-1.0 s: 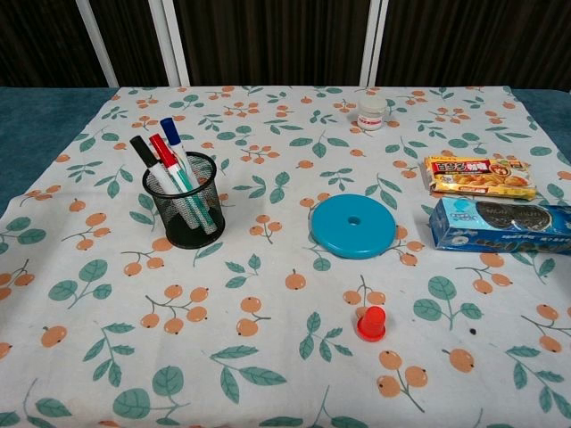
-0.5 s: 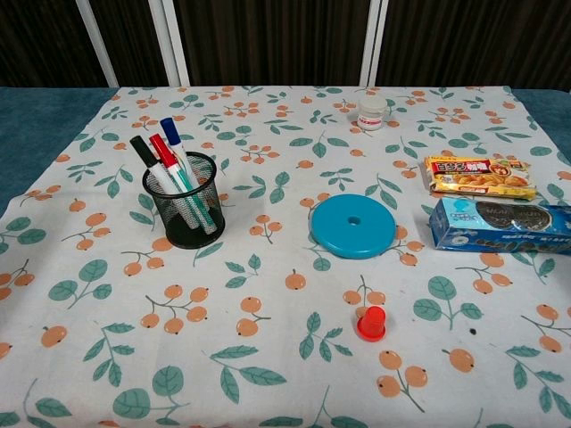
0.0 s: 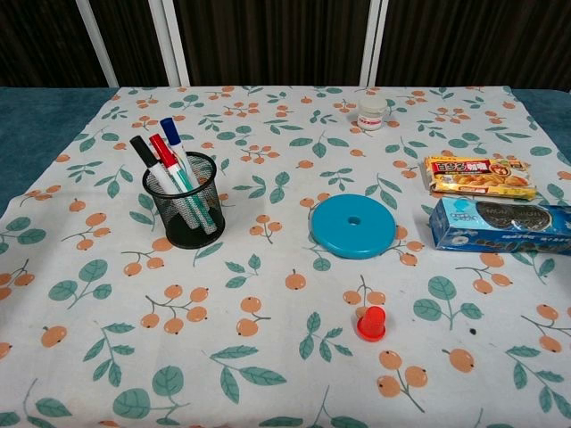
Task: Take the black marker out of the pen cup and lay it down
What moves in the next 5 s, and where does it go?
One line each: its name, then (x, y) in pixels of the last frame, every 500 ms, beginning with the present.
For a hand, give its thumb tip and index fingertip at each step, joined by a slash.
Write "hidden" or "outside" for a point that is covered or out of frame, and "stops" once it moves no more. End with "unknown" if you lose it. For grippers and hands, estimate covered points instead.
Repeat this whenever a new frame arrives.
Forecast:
black marker: (166, 184) (166, 184) (166, 184) (166, 184) (166, 184) (166, 185) (163, 185) (161, 184) (153, 166) (87, 87) (44, 163)
robot hand: outside outside (59, 144)/(89, 90) (116, 162)/(139, 127) (129, 160)/(145, 137) (136, 168)/(146, 147) (139, 168)/(146, 151) (138, 166)/(145, 152) (130, 145)/(135, 131) (43, 56)/(46, 37) (3, 140)/(4, 127)

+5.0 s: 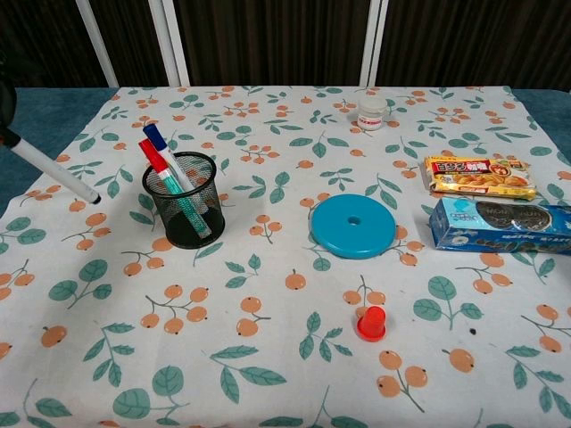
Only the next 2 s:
black marker: (44, 163) (94, 205) (112, 200) (128, 212) (128, 212)
robot hand: (3, 140)/(4, 127) (65, 185)/(70, 172) (95, 172)/(103, 162) (99, 121)/(121, 86) outside

